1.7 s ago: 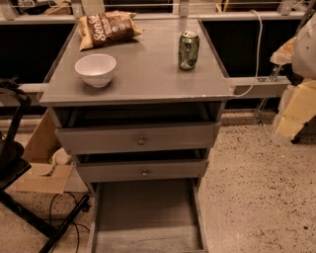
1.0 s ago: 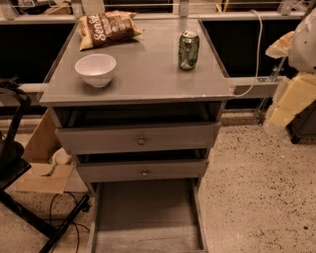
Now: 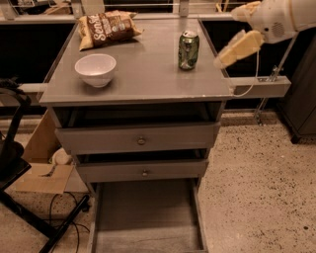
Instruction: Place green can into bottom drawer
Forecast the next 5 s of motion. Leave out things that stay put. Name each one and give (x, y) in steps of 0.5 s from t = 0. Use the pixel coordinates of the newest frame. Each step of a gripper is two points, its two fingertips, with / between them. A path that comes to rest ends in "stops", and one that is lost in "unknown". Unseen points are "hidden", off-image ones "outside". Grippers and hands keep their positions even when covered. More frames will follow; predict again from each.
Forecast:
green can: (189, 50) (189, 50) (189, 50) (188, 50) (188, 50) (187, 50) (186, 50) (185, 47) (197, 28) (230, 24) (254, 51)
robot gripper: (216, 64)/(232, 14) (204, 55)/(220, 15) (192, 46)/(207, 17) (183, 40)/(197, 20) (180, 42)/(190, 26) (178, 43)/(184, 32) (176, 43)/(181, 35) (176, 40)/(181, 32) (189, 19)/(194, 10) (223, 12)/(230, 2) (245, 43)/(252, 29)

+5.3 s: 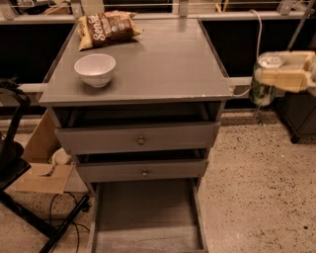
green can: (266, 80) (260, 97) (254, 108) (242, 137) (229, 166) (224, 173) (209, 182) (191, 197) (181, 205) (175, 210) (170, 215)
robot gripper: (256, 75)/(262, 58) (251, 94)/(257, 77) (245, 105)/(252, 89) (234, 136)/(240, 121) (222, 167)/(228, 151) (218, 175)/(223, 158) (203, 185)/(208, 168) (185, 201)/(190, 184) (175, 210)/(180, 193) (170, 214)/(175, 198) (165, 219)/(169, 203)

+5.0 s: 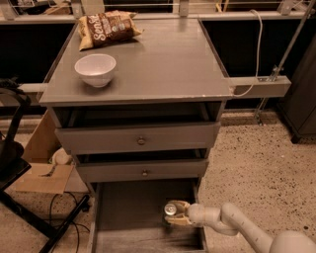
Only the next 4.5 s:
green can: (170, 215) (169, 218) (168, 219) (168, 220) (168, 222) (161, 224) (139, 226) stops
robot gripper: (165, 219)/(169, 203) (164, 222)/(168, 206) (163, 223)/(168, 208) (163, 224)/(168, 207) (163, 226)/(168, 207) (165, 229)/(170, 205) (169, 235)/(174, 198) (177, 232)/(181, 192) (193, 237)/(194, 189) (195, 246)/(194, 193)

